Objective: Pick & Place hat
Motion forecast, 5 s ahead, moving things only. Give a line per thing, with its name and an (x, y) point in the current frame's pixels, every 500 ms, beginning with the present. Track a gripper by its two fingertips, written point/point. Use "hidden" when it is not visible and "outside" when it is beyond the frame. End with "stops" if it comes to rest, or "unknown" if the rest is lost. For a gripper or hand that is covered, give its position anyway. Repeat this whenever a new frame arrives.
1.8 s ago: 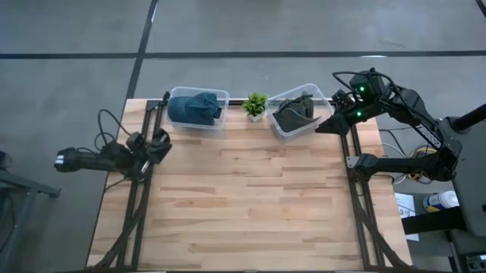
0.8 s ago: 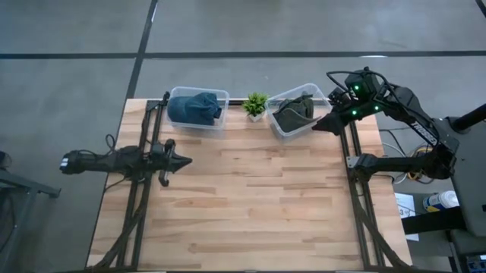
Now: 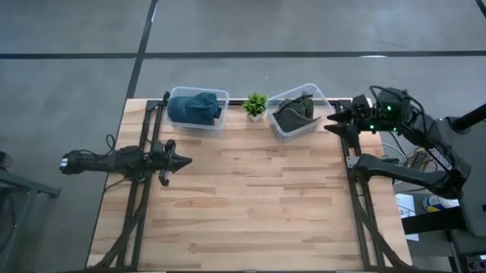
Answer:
robot's right gripper: (324, 127)/(326, 119) (320, 122)/(320, 114) (322, 129)/(320, 120) (326, 134)/(323, 126) (334, 142)/(328, 133) (333, 145)/(327, 137) (329, 154)/(322, 145) (317, 160)/(312, 152) (311, 152)/(310, 143) (308, 158)/(307, 152) (308, 165)/(308, 165)

